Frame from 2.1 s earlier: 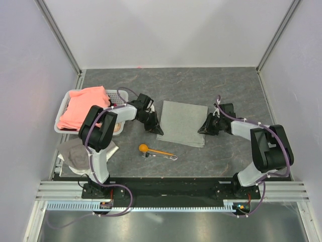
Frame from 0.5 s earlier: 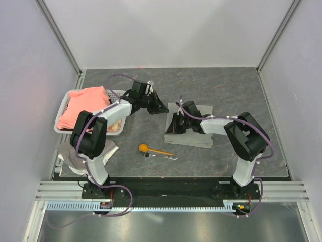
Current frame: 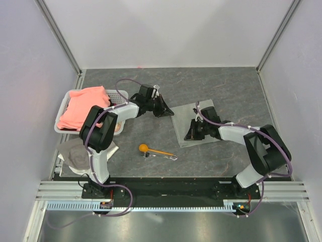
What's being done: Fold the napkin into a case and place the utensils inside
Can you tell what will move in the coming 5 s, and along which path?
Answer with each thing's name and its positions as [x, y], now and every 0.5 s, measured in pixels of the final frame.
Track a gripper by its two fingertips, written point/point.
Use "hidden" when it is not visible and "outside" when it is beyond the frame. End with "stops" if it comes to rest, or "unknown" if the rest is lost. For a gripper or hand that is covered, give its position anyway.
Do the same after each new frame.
robot's left gripper: [173, 114]/[173, 114] [175, 114]/[175, 114] [174, 113]/[174, 113] [169, 106]/[169, 106] [180, 109]/[180, 109] [186, 132]/[186, 132] [183, 142]/[183, 142] [183, 139]/[183, 139] [178, 116]/[178, 116] [171, 118]/[171, 118] [192, 141]/[192, 141]
robot's right gripper: [184, 139]/[184, 139] [181, 136]/[181, 136] [180, 145]/[180, 145] [181, 145]/[181, 145] [187, 102]/[189, 103] [190, 105]/[190, 105] [192, 106]/[193, 107] [198, 100]/[199, 101] [204, 100]/[206, 101] [205, 101]/[212, 105] [220, 129]/[226, 132]

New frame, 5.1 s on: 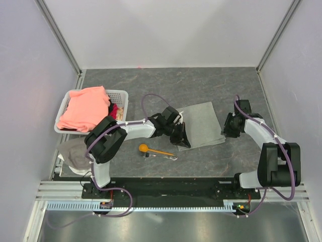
robot's left gripper: [190, 146]/[190, 146] [187, 146]/[187, 146] [184, 149]/[184, 149] [185, 149]/[185, 149] [185, 147]/[185, 147] [186, 147]/[186, 147] [184, 144]/[184, 144] [181, 148]/[181, 148] [178, 151]/[178, 151] [171, 145]/[171, 145] [166, 141]/[166, 141]
robot's right gripper: [222, 133]/[226, 135] [223, 133]/[225, 134] [221, 135]/[224, 136] [222, 136]/[222, 136] [221, 136]/[223, 137] [221, 135]/[223, 136] [220, 135]/[221, 135] [197, 123]/[197, 123] [174, 115]/[174, 115] [173, 115]/[173, 115] [170, 115]/[172, 115]

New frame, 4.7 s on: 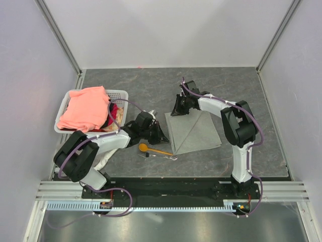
robot's left gripper: [168, 141]/[168, 141] [170, 140]/[170, 140] [185, 137]/[185, 137] [182, 147]/[182, 147] [179, 151]/[179, 151] [186, 140]/[186, 140] [182, 147]/[182, 147] [182, 147]/[182, 147] [181, 146]/[181, 146] [178, 151]/[178, 151] [177, 148]/[178, 148]
robot's right gripper: [172, 115]/[172, 115] [168, 113]/[173, 115] [197, 99]/[201, 101] [200, 108]/[201, 109] [200, 105]/[201, 106] [196, 108]/[199, 110] [192, 122]/[192, 122] [198, 110]/[199, 111] [186, 131]/[188, 132] [191, 122]/[193, 123] [194, 112]/[201, 114]

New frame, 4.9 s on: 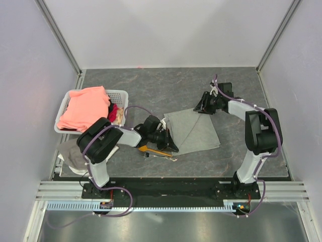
grey cloth napkin: [192, 130] [192, 130] [192, 130] [192, 130] [192, 130] [192, 130] [194, 126] [194, 126] [194, 126] [193, 126] [159, 123]
robot's left gripper: [178, 150]/[178, 150] [164, 142]/[166, 141] [152, 145]/[153, 144] [155, 146]/[155, 145] [153, 143]/[154, 142] [154, 135]/[158, 132] [166, 128]/[171, 122] [168, 126]/[175, 121] [171, 123]/[175, 120] [173, 120]/[173, 120] [154, 101]/[154, 101]
robot's right gripper: [194, 110]/[198, 112] [178, 125]/[189, 125] [171, 143]/[178, 141] [168, 145]/[175, 143] [168, 147]/[173, 145] [172, 144]/[172, 144] [179, 142]/[179, 142] [178, 141]/[178, 141] [177, 139]/[177, 139] [177, 138]/[177, 138] [150, 125]/[150, 125]

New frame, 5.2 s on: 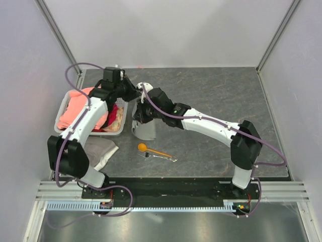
grey cloth napkin: [144, 122] [146, 110] [165, 118] [173, 117] [174, 116] [174, 116] [174, 114] [174, 114] [175, 115] stops
robot's left gripper: [142, 93]/[142, 93] [165, 97]/[165, 97] [188, 111]/[191, 111] [185, 102]/[197, 101] [185, 128]/[191, 128] [191, 132]/[193, 132] [193, 140]/[194, 140] [189, 130]/[191, 130] [180, 130]/[181, 130] [177, 128]/[178, 128] [170, 125]/[171, 125]
robot's right gripper: [134, 119]/[134, 119] [158, 120]/[158, 120] [179, 135]/[180, 136] [194, 133]/[204, 138] [199, 114]/[205, 118] [197, 108]/[200, 109] [196, 104]/[198, 105] [196, 123]/[203, 126] [189, 131]/[194, 133] [193, 134]/[193, 134] [201, 127]/[208, 130]

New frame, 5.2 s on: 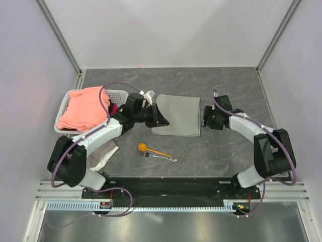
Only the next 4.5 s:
grey cloth napkin: [177, 115] [178, 116] [181, 117] [182, 117] [189, 119] [196, 121] [194, 121] [193, 122] [191, 122] [189, 123]
robot's left gripper: [168, 124]/[169, 123] [166, 126]/[167, 125] [166, 125]/[167, 125] [155, 124]/[156, 123] [150, 123]/[152, 122] [155, 129]/[158, 127] [171, 121]/[173, 121] [172, 119]/[172, 118] [161, 117]/[163, 116] [158, 110]/[160, 108]
robot's right gripper: [201, 126]/[210, 128] [199, 135]/[203, 135] [206, 130]/[211, 131] [173, 120]/[179, 120] [180, 133]/[183, 132] [181, 135]/[190, 132] [191, 135]/[194, 135] [190, 139]/[193, 139] [178, 144]/[183, 142] [179, 148]/[185, 145]

